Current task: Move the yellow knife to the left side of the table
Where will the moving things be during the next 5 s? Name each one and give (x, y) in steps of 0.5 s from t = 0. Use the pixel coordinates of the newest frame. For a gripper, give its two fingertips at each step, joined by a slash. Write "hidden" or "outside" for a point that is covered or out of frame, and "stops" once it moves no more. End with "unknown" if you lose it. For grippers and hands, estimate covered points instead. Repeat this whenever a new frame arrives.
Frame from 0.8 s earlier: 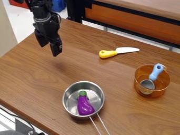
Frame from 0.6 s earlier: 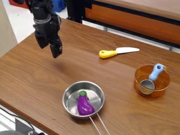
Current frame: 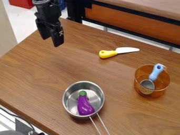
yellow-handled toy knife: (118, 52) (118, 52) (118, 52) (118, 52) (118, 52) (118, 52) (118, 52) (118, 52) (117, 51) (103, 44) (80, 45)
black robot gripper: (46, 38)/(58, 46) (63, 48)/(74, 58) (70, 57)/(78, 68) (74, 54)/(83, 66) (84, 46)/(95, 57) (96, 45)/(106, 56) (103, 48)/(113, 59) (103, 50)/(111, 59) (104, 54)/(109, 59) (91, 49)/(96, 54) (67, 51)/(74, 56)

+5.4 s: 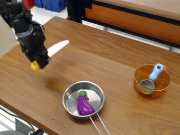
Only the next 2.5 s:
yellow-handled toy knife: (49, 55) (47, 73) (48, 77) (50, 79) (51, 80) (51, 80)
black robot gripper: (37, 62)/(44, 67) (35, 81)/(43, 87) (37, 86)/(45, 92) (36, 84)/(49, 90) (35, 69)/(51, 75) (34, 55)/(53, 60)

